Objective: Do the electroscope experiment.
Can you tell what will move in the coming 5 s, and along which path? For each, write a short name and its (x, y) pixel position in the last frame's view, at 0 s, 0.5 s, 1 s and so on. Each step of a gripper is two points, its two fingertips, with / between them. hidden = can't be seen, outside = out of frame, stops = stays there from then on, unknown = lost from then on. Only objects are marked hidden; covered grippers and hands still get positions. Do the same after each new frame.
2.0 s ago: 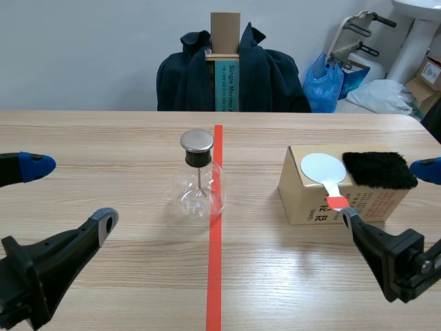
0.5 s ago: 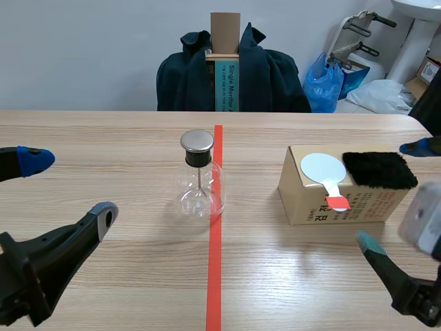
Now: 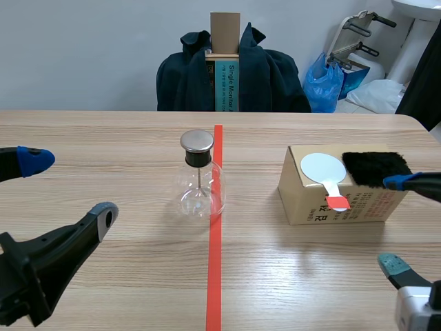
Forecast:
white round paddle with red-taped handle: (326, 177) (326, 177) (326, 177) (326, 177) (326, 176) (338, 158) (400, 66) hidden hidden hidden hidden
robot's left gripper: (46, 160)/(104, 202) (52, 168)/(93, 199) (72, 185)/(72, 185) (73, 180)/(73, 180) (74, 184)/(74, 184) (74, 184)/(74, 184) (73, 186)/(73, 186) (58, 204)/(58, 204) (114, 213)/(114, 213) (144, 193)/(144, 193) (160, 198)/(160, 198)
robot's right gripper: (381, 261)/(388, 192) (337, 233)/(344, 182) (324, 230)/(332, 180) (332, 224)/(341, 174) (336, 203)/(338, 192) (336, 201)/(336, 200) (402, 126)/(402, 125) outside outside outside outside

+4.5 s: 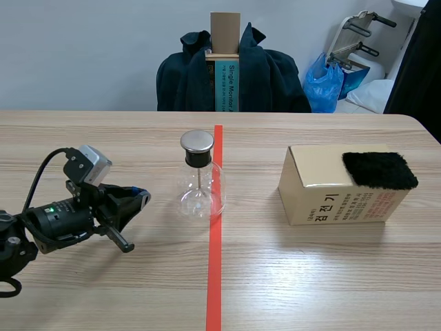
white round paddle with red-taped handle: hidden hidden hidden (241, 103) (231, 110) (213, 121) (223, 122) (239, 119) (256, 117) (226, 126) (201, 138)
robot's left gripper: (144, 193)/(144, 193) (160, 198)/(160, 198) stops
robot's right gripper: outside outside (314, 4)/(315, 2) (263, 95)/(264, 94) (256, 129)/(256, 128) (235, 138)/(236, 137) (227, 152)/(227, 151) (249, 139)/(249, 139) (268, 134)/(268, 133) (245, 142)/(245, 141) (225, 154)/(225, 153)

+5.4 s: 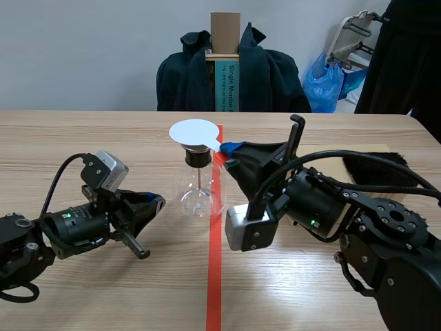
white round paddle with red-taped handle: (201, 138) (240, 122) hidden hidden hidden hidden hidden (424, 129) (413, 141) (396, 162) (379, 173)
robot's left gripper: (160, 199)/(160, 199) (158, 197)/(158, 197) (157, 197)/(157, 197) (157, 197)/(157, 197) (149, 212)/(149, 212) (81, 189)/(108, 242) (49, 200)/(76, 270) (48, 192)/(76, 260) stops
robot's right gripper: (225, 154)/(225, 153) (255, 138)/(255, 137) (284, 129)/(284, 128) outside outside outside outside outside (415, 166)/(416, 165) (403, 185)/(404, 185) (381, 203)/(382, 202)

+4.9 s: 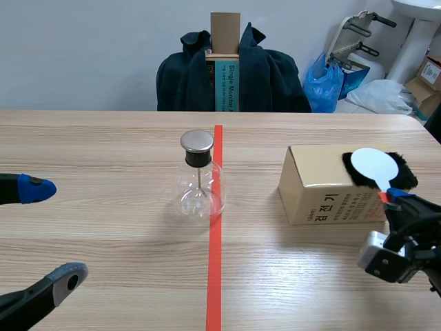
white round paddle with red-taped handle: (378, 172) (385, 174) (375, 173) (383, 172) (389, 171) (383, 174) (396, 176) (394, 177) (392, 164) (411, 145) hidden
robot's left gripper: (46, 190)/(76, 258) (46, 190)/(76, 258) (46, 190)/(76, 257) (46, 190)/(76, 257) (46, 190)/(76, 257) (47, 192)/(77, 262) (47, 192)/(77, 262) (47, 192)/(77, 262) (47, 192)/(77, 262) (53, 206)/(73, 251) (89, 188)/(89, 188)
robot's right gripper: (386, 197)/(386, 196) (398, 198)/(399, 198) (411, 194)/(412, 193) (388, 194)/(388, 194) (405, 193)/(405, 192) (390, 201)/(391, 200) (406, 203)/(407, 203) (388, 203)/(388, 203) (392, 196)/(392, 196) outside outside

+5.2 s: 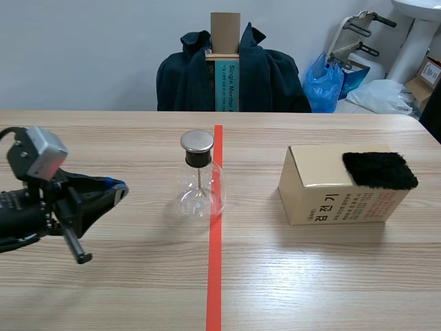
white round paddle with red-taped handle: hidden hidden hidden (266, 4) (252, 65) (242, 107) (223, 121) (207, 130) (214, 129) (227, 126) (236, 124)
robot's left gripper: (120, 187)/(120, 187) (160, 203)/(160, 203) stops
robot's right gripper: outside outside outside outside (254, 100)/(254, 98) (253, 129)/(254, 128) (236, 139)/(236, 138) (223, 150)/(224, 149) (218, 154)/(218, 153) (241, 144)/(241, 143) (268, 136)/(268, 135)

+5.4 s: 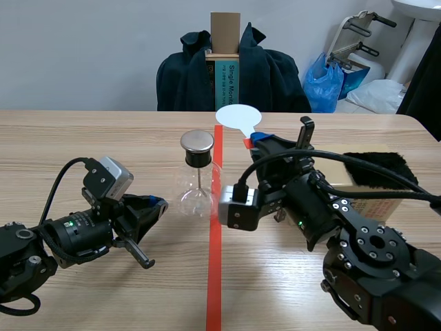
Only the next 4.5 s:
white round paddle with red-taped handle: (243, 123) (210, 132) (226, 126) (240, 120) (233, 123) (212, 131) (204, 144) stops
robot's right gripper: (252, 142)/(252, 141) (225, 153)/(225, 152) (229, 150)/(229, 149) (268, 135)/(268, 134) (259, 137)/(259, 136) (226, 152)/(226, 151) (223, 165)/(223, 164) (223, 160)/(223, 160) stops

